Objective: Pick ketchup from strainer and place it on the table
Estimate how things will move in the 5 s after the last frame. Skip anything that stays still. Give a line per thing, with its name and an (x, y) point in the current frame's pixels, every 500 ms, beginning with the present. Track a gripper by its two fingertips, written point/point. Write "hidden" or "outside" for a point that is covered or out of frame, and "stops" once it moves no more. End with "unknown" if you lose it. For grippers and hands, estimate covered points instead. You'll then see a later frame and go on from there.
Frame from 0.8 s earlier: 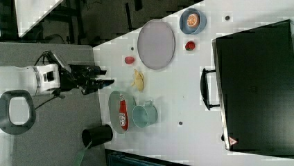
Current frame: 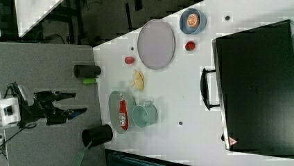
red ketchup bottle: (123, 113) (123, 113) (123, 113) (123, 113) (123, 113) (123, 113) (110, 113) (97, 113) (84, 113) (102, 93) (121, 73)
black robot gripper: (76, 95)/(87, 110) (80, 104)/(89, 112) (85, 113)/(91, 115) (95, 116)/(101, 116) (109, 116)/(114, 117) (122, 116)/(127, 117) (109, 117)/(115, 117) (97, 117)/(102, 117) (85, 117)/(90, 117) (103, 97)/(109, 99) (121, 76)/(128, 81)

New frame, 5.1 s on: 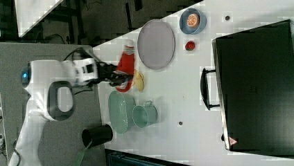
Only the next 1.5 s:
red ketchup bottle: (125, 68) (151, 84) (166, 92) (174, 96)
black robot gripper: (125, 72)/(132, 77) (149, 87)/(156, 92) (163, 95)/(169, 100) (167, 98)/(174, 102)

